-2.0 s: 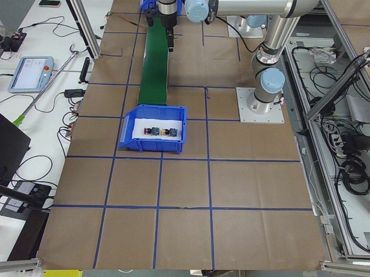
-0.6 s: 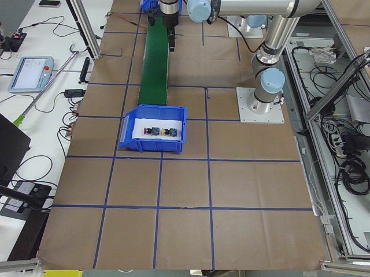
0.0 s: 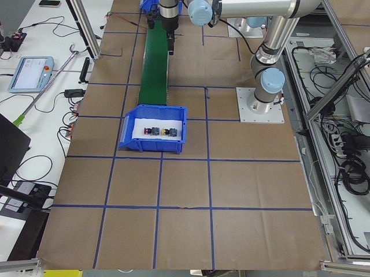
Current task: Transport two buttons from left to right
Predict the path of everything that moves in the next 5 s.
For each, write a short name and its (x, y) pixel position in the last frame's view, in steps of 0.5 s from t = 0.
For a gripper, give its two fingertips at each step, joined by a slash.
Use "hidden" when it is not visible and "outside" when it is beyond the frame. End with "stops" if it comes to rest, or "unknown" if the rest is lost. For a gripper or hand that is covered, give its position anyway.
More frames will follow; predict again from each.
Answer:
yellow push button: (169, 132) (169, 132) (169, 132) (169, 132) (169, 132) (169, 132) (169, 132) (168, 131) (163, 124) (157, 117) (153, 108)
robot's left gripper: (171, 55)/(171, 42) (172, 84)/(172, 70) (173, 109)/(173, 93) (171, 123)/(171, 108) (171, 134)/(171, 119) (169, 139)/(169, 124) (169, 139)/(169, 125) (169, 138)/(169, 128) (167, 136)/(167, 130) (161, 130)/(162, 123) (153, 116)/(154, 110)

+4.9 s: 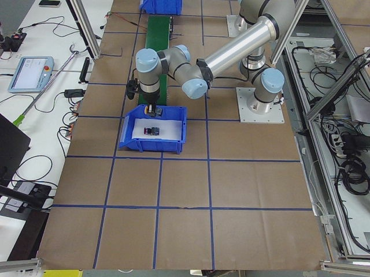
yellow push button: (153, 111) (151, 99) (149, 87) (149, 84) (151, 84) (153, 83) (153, 80) (153, 78) (153, 75) (153, 72) (153, 69)
robot's left gripper: (156, 122)/(157, 116) (150, 99)/(150, 93) (148, 88)/(148, 83) (152, 90)/(152, 85) (152, 91)/(151, 83) (150, 80)/(149, 68) (147, 78)/(146, 65) (146, 104)/(147, 89) (145, 122)/(146, 106) (144, 129)/(145, 113) (148, 133)/(149, 119)

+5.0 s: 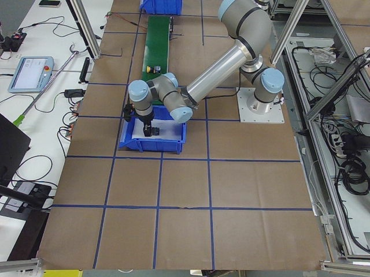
yellow push button: (153, 69) (154, 67) (154, 64) (154, 62) hidden hidden (155, 54) (155, 53) (155, 50) hidden hidden
red push button: (151, 131) (151, 131) (151, 131) (150, 130) (149, 121) (148, 113) (147, 95) (149, 85) (152, 78) (151, 85) (151, 91)
robot's left gripper: (148, 133)/(149, 119) (151, 137)/(153, 123) (152, 138)/(153, 125) (151, 136)/(152, 129) (146, 130)/(147, 123) (148, 117)/(149, 110) (147, 105)/(148, 99) (150, 88)/(150, 82) (153, 82)/(153, 76) (151, 92)/(152, 87) (152, 95)/(152, 89)

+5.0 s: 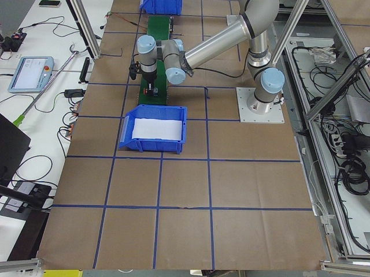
yellow push button: hidden hidden hidden (156, 38) (156, 37) (156, 35) (156, 33) (156, 31) (156, 29) (156, 28) hidden
red push button: (151, 91) (151, 90) (151, 87) (152, 84) (152, 81) (152, 78) (153, 75) (153, 73) (153, 71) (153, 68) (154, 64)
robot's left gripper: (152, 95)/(152, 89) (150, 95)/(151, 85) (153, 86)/(154, 73) (164, 70)/(164, 57) (172, 60)/(172, 47) (173, 55)/(172, 43) stops
robot's right gripper: outside outside outside outside (169, 4)/outside (163, 15)/(165, 8) (160, 23)/(162, 16) (161, 30)/(162, 23) (161, 31)/(162, 25) (159, 20)/(160, 16) outside

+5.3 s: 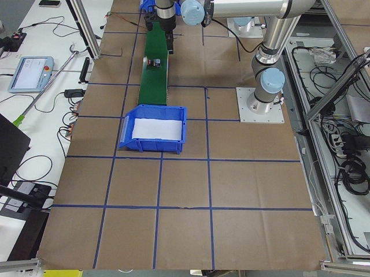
red push button: (154, 62) (154, 60) (154, 57) (155, 55) (155, 53) (155, 51) (155, 48) (155, 46) (155, 44) (156, 41) (156, 40)
robot's right gripper: outside outside outside (174, 3)/(174, 0) (174, 3)/outside outside outside outside outside outside outside

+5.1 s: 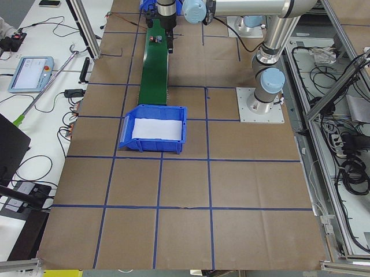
red push button: (156, 39) (156, 37) (156, 35) (156, 33) (156, 31) (157, 29) (156, 27) (156, 24) (156, 14) hidden hidden
robot's right gripper: outside outside outside (161, 7)/outside (158, 18)/(158, 10) (159, 26)/(159, 18) (159, 31)/(159, 23) (159, 26)/(159, 22) (157, 10)/(158, 6) outside outside

